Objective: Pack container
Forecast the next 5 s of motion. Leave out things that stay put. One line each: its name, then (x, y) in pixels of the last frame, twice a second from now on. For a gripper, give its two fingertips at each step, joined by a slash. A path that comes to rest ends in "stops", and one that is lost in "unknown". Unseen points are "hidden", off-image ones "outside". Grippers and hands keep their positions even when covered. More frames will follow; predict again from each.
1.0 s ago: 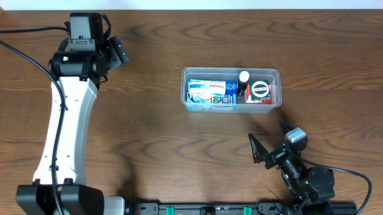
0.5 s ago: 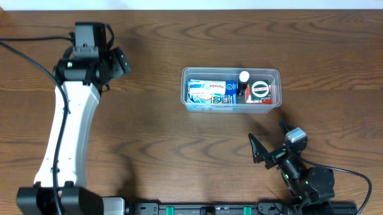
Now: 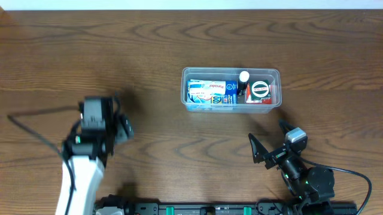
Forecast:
robot's left gripper: (93, 136)/(122, 125) (98, 166)/(126, 154) (101, 166)/(127, 154) (97, 158)/(124, 146) (97, 157)/(124, 144) (85, 123)/(113, 113) (91, 126)/(120, 117) stops

